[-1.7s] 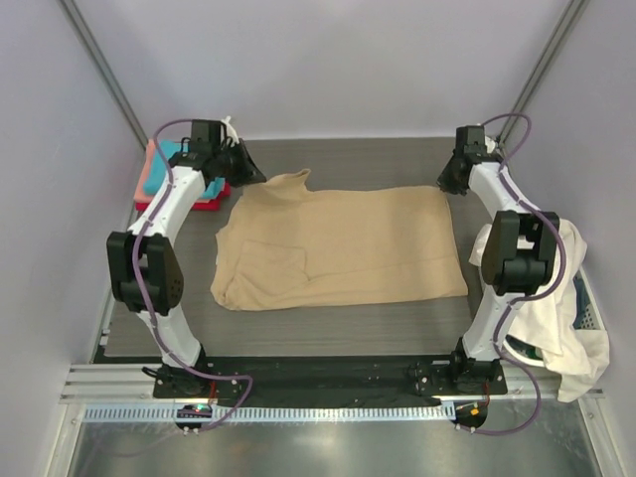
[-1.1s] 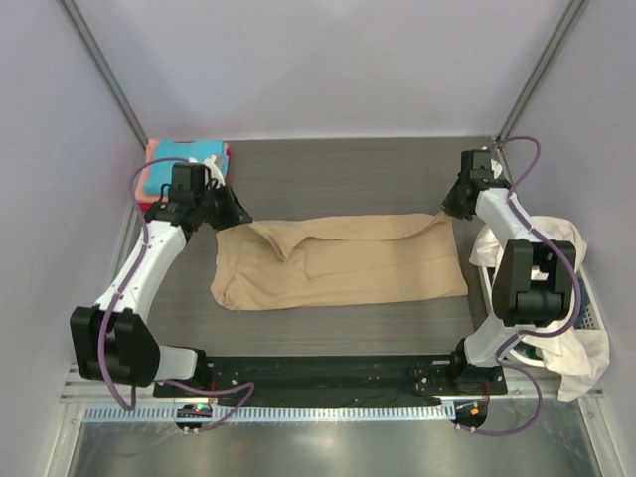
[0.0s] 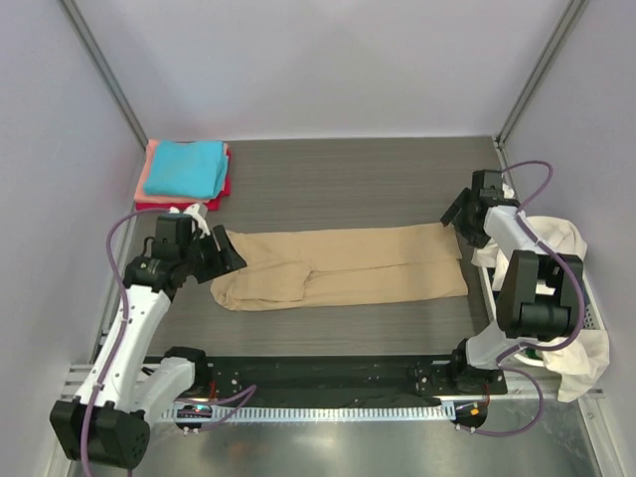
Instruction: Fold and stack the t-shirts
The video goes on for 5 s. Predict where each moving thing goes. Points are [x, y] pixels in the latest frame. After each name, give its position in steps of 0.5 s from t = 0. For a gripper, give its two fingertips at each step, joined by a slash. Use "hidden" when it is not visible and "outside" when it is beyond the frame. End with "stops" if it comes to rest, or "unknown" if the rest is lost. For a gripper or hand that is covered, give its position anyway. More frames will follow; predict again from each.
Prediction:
tan t-shirt: [338, 267] [338, 267] [350, 259] [338, 264] [335, 265] [335, 257] [336, 242] [338, 235] stops
robot's left gripper: [227, 270]/[245, 262] [242, 284]/[260, 276] [271, 238]/[284, 230] [325, 184]/[338, 177] [255, 133]/[279, 124] [223, 247]/[250, 242] [227, 269]/[252, 263] [235, 279]/[263, 271] [252, 287]/[281, 277] [267, 320]/[296, 312] [287, 319]/[307, 312]
robot's right gripper: [447, 225]/[469, 241] [405, 227]/[428, 236] [394, 255]/[419, 263] [313, 301]/[344, 301] [322, 218]/[355, 221] [320, 198]/[347, 199] [318, 169]/[343, 174] [315, 161]/[342, 168] [367, 190]/[398, 199] [376, 308]/[399, 315] [375, 317]/[382, 319]

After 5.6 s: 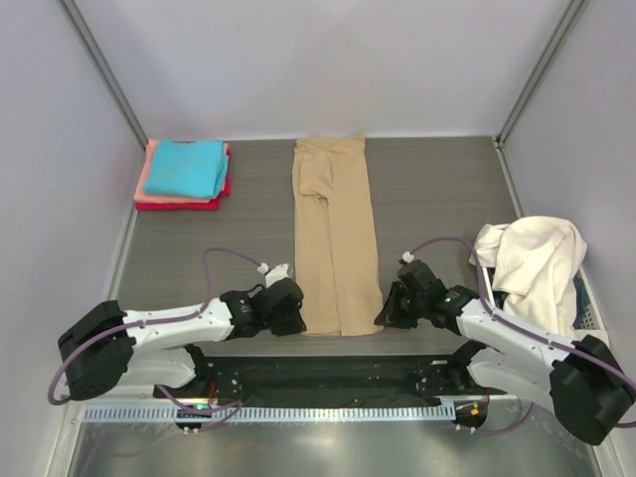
tan t-shirt: [336, 238] [333, 224] [332, 206] [333, 200] stops
robot's left gripper: [304, 326]/[305, 326] [295, 277]/[295, 277] [289, 226]/[289, 226] [298, 202]/[298, 202] [292, 199]/[297, 197] [279, 180]/[292, 175] [267, 239]/[280, 235] [261, 244]/[275, 241] [274, 260]/[292, 252] [281, 258]/[296, 251] [288, 257]/[300, 251]
robot's right gripper: [377, 322]/[377, 322] [366, 266]/[366, 266] [369, 216]/[369, 216] [371, 204]/[371, 204] [360, 194]/[371, 198] [368, 171]/[384, 177] [323, 211]/[337, 214] [335, 157]/[352, 161] [361, 229]/[380, 234] [365, 250]/[374, 252] [369, 251]/[370, 251]

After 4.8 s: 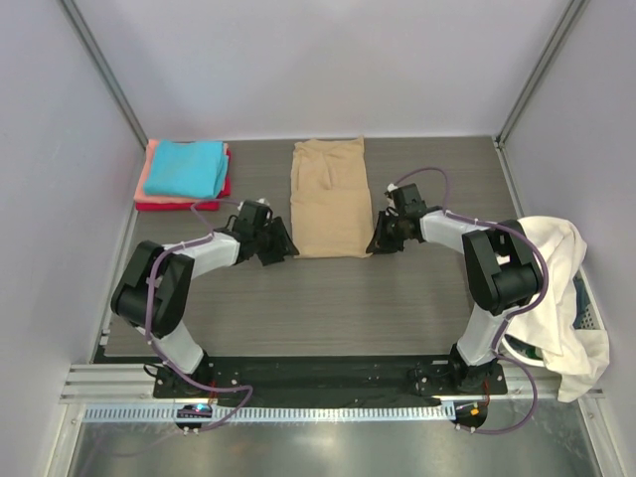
tan t-shirt: [332, 199] [332, 199] [328, 211] [324, 236] [326, 244] [325, 244] [323, 239] [322, 237] [322, 238] [319, 239] [315, 240]
robot's left gripper: [285, 258]/[298, 252] [295, 255]/[303, 251] [297, 256]/[298, 256] [288, 283]/[288, 283] [279, 270]/[279, 270] [273, 234]/[274, 234] [275, 216]/[276, 216] [267, 189]/[279, 184] [302, 246]/[314, 243] [289, 268]/[300, 265] [260, 214]/[284, 210]
robot's right gripper: [369, 251]/[370, 251] [369, 251]/[369, 252] [371, 257]/[371, 257] [385, 269]/[386, 269] [383, 251]/[384, 251] [370, 220]/[370, 220] [363, 203]/[363, 203] [357, 177]/[379, 184] [345, 242]/[356, 244] [363, 267]/[372, 269] [366, 253]/[386, 257]

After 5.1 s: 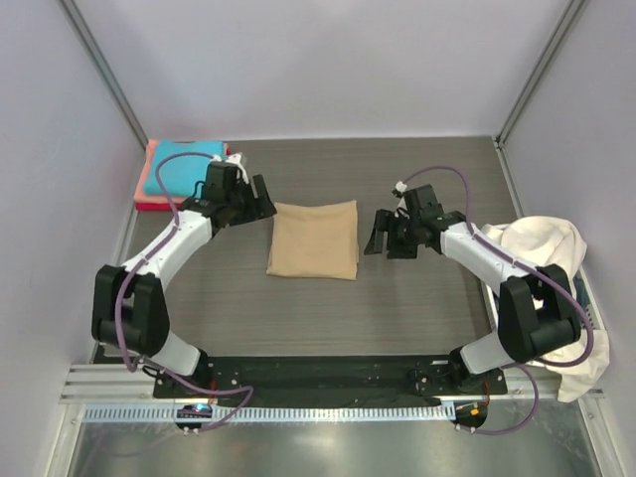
tan t-shirt: [314, 241] [314, 241] [315, 240] [311, 239] [273, 218] [217, 184] [204, 164] [194, 158] [191, 160] stops
robot's left gripper: [255, 217]/[277, 211] [270, 227]/[288, 222] [285, 212]/[295, 209] [295, 213]/[295, 213] [263, 186]/[264, 186] [217, 146]/[218, 146] [200, 120]/[200, 120] [185, 116]/[186, 116] [174, 119]/[175, 119] [168, 118]/[168, 118] [165, 133]/[165, 133]
robot's right gripper: [366, 252]/[387, 256] [365, 260]/[386, 263] [365, 264]/[386, 267] [366, 267]/[387, 270] [365, 264]/[386, 266] [365, 263]/[385, 265] [364, 263]/[383, 265] [363, 263]/[383, 266] [361, 267]/[381, 269] [360, 271]/[380, 273] [360, 275]/[380, 278]

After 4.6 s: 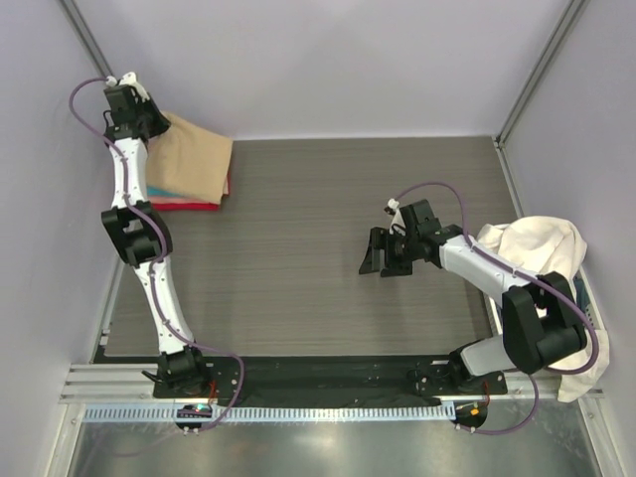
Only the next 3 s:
robot's left gripper: [168, 122]/[168, 122] [161, 137]/[164, 135] [131, 137]/[151, 125] [156, 124]/[174, 113] [161, 137]/[182, 124] [164, 93]/[195, 79] [194, 221]/[224, 206]
robot's right gripper: [360, 272]/[380, 274] [360, 275]/[380, 278] [359, 276]/[379, 278] [359, 275]/[379, 277] [360, 275]/[380, 277] [358, 262]/[378, 264] [370, 250]/[390, 252]

